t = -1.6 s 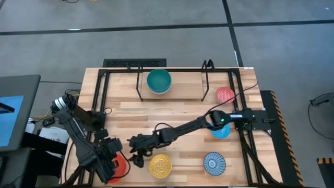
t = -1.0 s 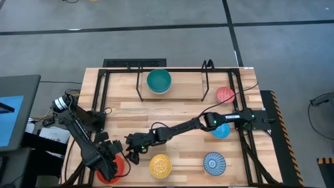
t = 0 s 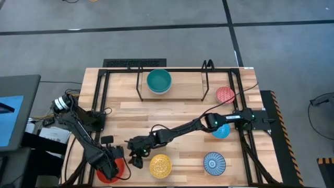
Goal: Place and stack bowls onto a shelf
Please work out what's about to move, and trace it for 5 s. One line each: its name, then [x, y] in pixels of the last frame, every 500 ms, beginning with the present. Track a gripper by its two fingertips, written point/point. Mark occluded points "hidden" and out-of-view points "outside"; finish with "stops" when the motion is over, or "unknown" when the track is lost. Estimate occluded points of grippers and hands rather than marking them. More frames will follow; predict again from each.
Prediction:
red bowl: [111, 169] [123, 159] [136, 148] [146, 139] [149, 124] [154, 94] [158, 74] [158, 77] [158, 79] [158, 79] [157, 82]
robot's left gripper: [113, 155]/[113, 155] [117, 149]/[117, 149] [129, 136]/[129, 136] [138, 131]/[138, 131] [138, 127]/[140, 130] [134, 120]/[137, 125] [135, 121]/[138, 126] [135, 117]/[138, 121] stops
robot's right gripper: [128, 164]/[130, 156] [135, 157]/[135, 147] [142, 137]/[144, 127] [149, 124]/[150, 121] [153, 117]/[153, 116] [156, 89]/[157, 87] [162, 65]/[163, 64] [160, 73]/[160, 72] [156, 73]/[160, 69] [161, 66]/[164, 60] [165, 74]/[168, 69]

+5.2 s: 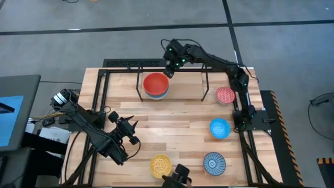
red bowl: [156, 84] [156, 84] [156, 84] [155, 82] [154, 78] stops
teal bowl: [156, 87] [156, 87] [156, 87] [155, 85] [154, 80] stops
white bowl: [156, 89] [156, 89] [156, 89] [155, 87] [154, 83] stops
robot's left gripper: [134, 116]/[138, 120] [134, 117]/[138, 121] [136, 118]/[139, 122] [136, 118]/[139, 122] [136, 118]/[139, 122] [136, 119]/[139, 124] [135, 124]/[138, 128] [148, 125]/[151, 129] [153, 128]/[155, 133] stops
robot's right gripper: [165, 70]/[169, 65] [165, 96]/[167, 90] [160, 109]/[161, 103] [158, 103]/[160, 97] [163, 97]/[165, 91] [178, 116]/[179, 109] [204, 110]/[207, 104] [217, 105]/[221, 101] [221, 106]/[226, 102] [219, 102]/[223, 100] [219, 104]/[222, 102]

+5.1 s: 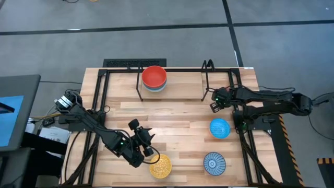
pink patterned bowl: [225, 95] [225, 95] [225, 96] [222, 101] [208, 114] [195, 127] [190, 131] [188, 131] [186, 132] stops
robot's left gripper: [153, 129]/[156, 134] [154, 130]/[156, 134] [153, 130]/[156, 135] [154, 129]/[156, 134] [168, 130]/[169, 135] [181, 128]/[180, 136] [180, 131]/[177, 138] [180, 135]/[177, 138] [181, 137]/[179, 138] [178, 138]/[177, 140] [177, 137]/[177, 138]
robot's right gripper: [218, 103]/[222, 102] [219, 102]/[222, 101] [219, 104]/[221, 103] [216, 107]/[217, 107] [208, 127]/[208, 125] [196, 141]/[196, 140] [191, 145]/[190, 143] [189, 144]/[189, 142] [191, 142]/[190, 141] stops

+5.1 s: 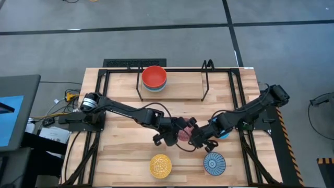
pink patterned bowl: [185, 130] [185, 115] [186, 88] [185, 78] stops
light blue bowl: [220, 128] [220, 128] [220, 128] [220, 128] [220, 128] [220, 128] [220, 128] [220, 128] [220, 128] [215, 135] [206, 140]
robot's left gripper: [177, 135]/[177, 135] [179, 121]/[179, 121] [182, 99]/[182, 99] [185, 88]/[185, 88] [184, 92]/[184, 92] [185, 92]/[185, 92] [185, 83]/[185, 89] [176, 109]/[175, 115] [175, 134]/[171, 140] [176, 136]/[172, 143] [192, 137]/[187, 142]
robot's right gripper: [192, 141]/[190, 139] [193, 131]/[192, 124] [204, 120]/[204, 112] [205, 118]/[206, 110] [205, 118]/[206, 111] [205, 118]/[206, 111] [206, 117]/[208, 111] [212, 125]/[216, 120] [213, 139]/[216, 133] [212, 140]/[213, 139] [205, 154]/[205, 152]

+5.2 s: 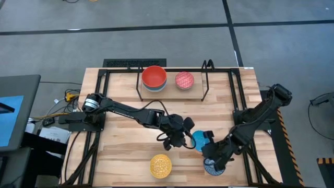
light blue bowl: [201, 141] [194, 140] [192, 142] [191, 138] [190, 134] [190, 127] [189, 106] [188, 86] [187, 70] [187, 71] [186, 74]
robot's left gripper: [193, 139]/[188, 145] [190, 142]/[184, 147] [186, 146]/[185, 147] [185, 146]/[185, 146] [183, 144]/[183, 144] [183, 135]/[183, 135] [183, 122]/[183, 122] [184, 93]/[184, 93] [184, 79]/[184, 79] [187, 80]/[187, 80] [184, 85]/[184, 85]
robot's right gripper: [202, 155]/[201, 153] [198, 154]/[197, 152] [198, 153]/[197, 152] [197, 150]/[196, 149] [197, 148]/[195, 146] [196, 145]/[194, 140] [204, 129]/[204, 124] [209, 132]/[209, 127] [208, 129]/[208, 124] stops

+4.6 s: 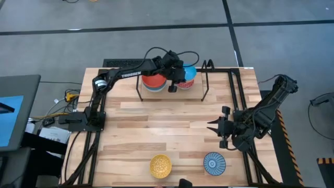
light blue bowl: [187, 72] [185, 74] [184, 77] stops
dark blue striped bowl: [214, 163] [214, 163] [214, 163] [214, 163] [214, 163] [211, 161] [204, 155] [197, 151] [193, 150] [187, 143] [183, 119]
robot's left gripper: [186, 81]/[186, 81] [184, 85]/[184, 85] [184, 85]/[183, 87] [180, 94]/[177, 102] [172, 133]/[168, 140] [175, 144]/[171, 152] [189, 155]/[183, 159] [190, 153]/[184, 157] [186, 156]/[185, 156] [181, 152]/[181, 152] [172, 131]/[172, 131]
robot's right gripper: [207, 127]/[208, 123] [207, 128]/[208, 123] [209, 125]/[210, 120] [212, 131]/[214, 127] [214, 153]/[216, 147] [216, 157]/[217, 154] [201, 145]/[201, 143] [194, 141]/[195, 139] [193, 143]/[193, 140] [193, 146]/[192, 138] [199, 140]/[199, 133]

